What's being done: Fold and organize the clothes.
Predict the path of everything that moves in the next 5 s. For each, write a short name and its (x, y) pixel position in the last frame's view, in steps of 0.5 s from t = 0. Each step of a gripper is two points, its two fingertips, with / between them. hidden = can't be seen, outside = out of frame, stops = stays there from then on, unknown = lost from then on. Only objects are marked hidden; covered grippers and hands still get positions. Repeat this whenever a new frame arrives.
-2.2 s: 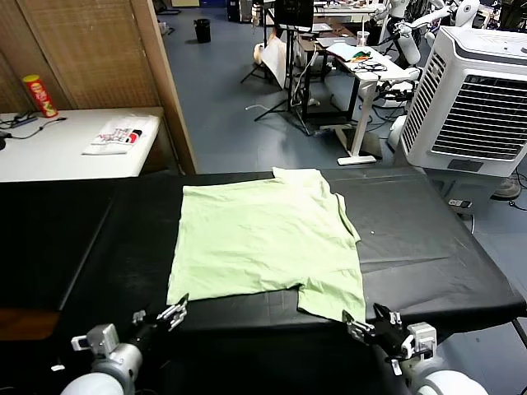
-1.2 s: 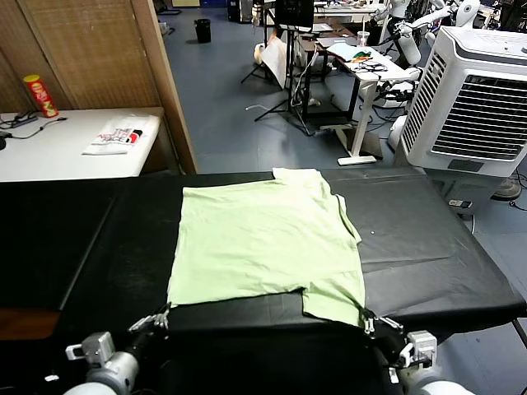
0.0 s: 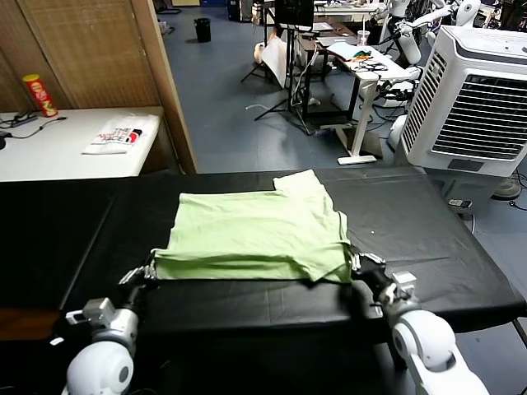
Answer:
light green polo shirt: (260, 232) (260, 231) (259, 230) (260, 235) (260, 243) (261, 253) (262, 262) stops
robot's left gripper: (155, 254)/(158, 253) (154, 250)/(159, 249) (143, 259)/(173, 253) (150, 276)/(175, 270) (162, 281)/(165, 280) (153, 302)/(156, 302) (129, 311)/(164, 308) (155, 242)/(185, 239) (173, 215)/(199, 212) (172, 218)/(195, 215) (183, 218)/(186, 217)
robot's right gripper: (342, 237)/(340, 237) (338, 228)/(329, 230) (358, 251)/(330, 258) (343, 265)/(335, 268) (354, 273)/(351, 274) (362, 301)/(357, 302) (381, 275)/(349, 286) (378, 201)/(350, 205) (348, 199)/(323, 202) (330, 206)/(313, 207) (324, 196)/(322, 196)

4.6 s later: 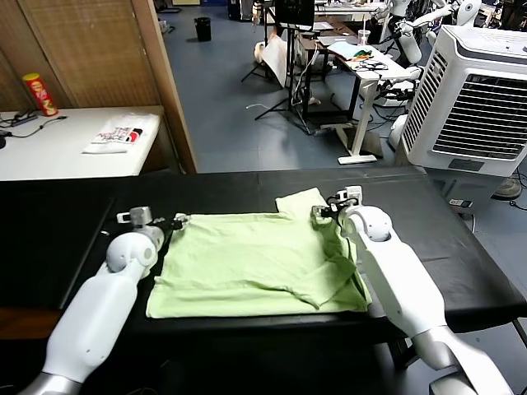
light green polo shirt: (262, 262) (260, 259) (258, 261) (259, 274) (259, 276) (259, 278) (259, 278) (259, 277) (258, 273) (257, 268) (246, 265)
robot's left gripper: (176, 218)/(192, 216) (182, 216)/(184, 216) (171, 223)/(174, 223) (167, 257)/(169, 257) (162, 271)/(170, 271) (148, 261)/(178, 257) (158, 263)/(184, 259) (173, 257)/(175, 257) (160, 241)/(170, 240) (148, 255)/(176, 250) (156, 272)/(175, 268)
robot's right gripper: (326, 207)/(315, 208) (326, 193)/(324, 193) (342, 216)/(340, 217) (343, 253)/(341, 254) (350, 252)/(338, 255) (362, 227)/(334, 232) (351, 234)/(328, 237) (338, 230)/(335, 231) (342, 227)/(328, 229) (357, 232)/(329, 237) (353, 231)/(324, 237)

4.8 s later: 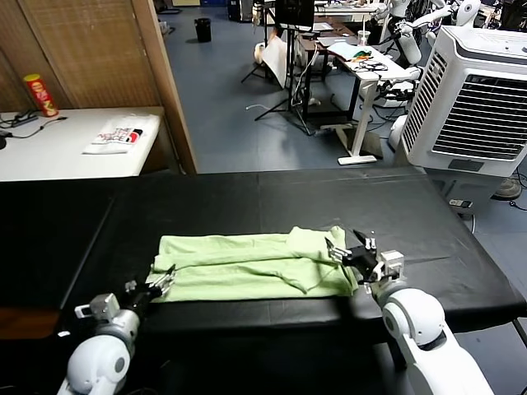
light green polo shirt: (257, 265) (230, 264) (203, 263) (202, 263) (218, 263) (235, 263) (238, 264) (237, 264) (237, 264) (213, 264) (153, 259)
robot's left gripper: (149, 271)/(177, 266) (161, 267)/(164, 267) (96, 255)/(99, 255) (185, 256)/(188, 255) (262, 247)/(264, 247) (262, 249)/(278, 247) (202, 242)/(230, 234) (171, 260)/(196, 249) (185, 267)/(203, 256) (188, 259)/(190, 258) (115, 248)/(119, 248)
robot's right gripper: (353, 231)/(325, 237) (355, 230)/(326, 237) (355, 235)/(325, 242) (370, 244)/(339, 249) (371, 249)/(340, 253) (345, 245)/(316, 252) (298, 238)/(271, 251) (301, 228)/(272, 239) (318, 226)/(287, 236) (324, 230)/(292, 239) (326, 236)/(295, 246)

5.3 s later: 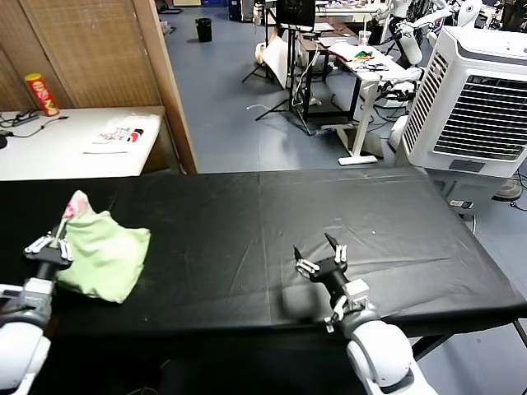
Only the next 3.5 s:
light green polo shirt: (100, 252) (137, 255) (208, 269) (215, 275) (215, 275) (240, 260) stops
robot's left gripper: (66, 226)/(70, 227) (156, 243)/(160, 243) (241, 253)/(258, 256) (213, 247)/(247, 253) (190, 255)/(225, 257) (187, 258)/(221, 259) (168, 265)/(202, 263) (147, 304)/(184, 302)
robot's right gripper: (325, 236)/(294, 246) (332, 243)/(301, 252) (321, 255)/(291, 263) (286, 265)/(258, 269) (271, 260)/(255, 257) (278, 228)/(275, 229) (334, 220)/(306, 233) (392, 279)/(355, 283)

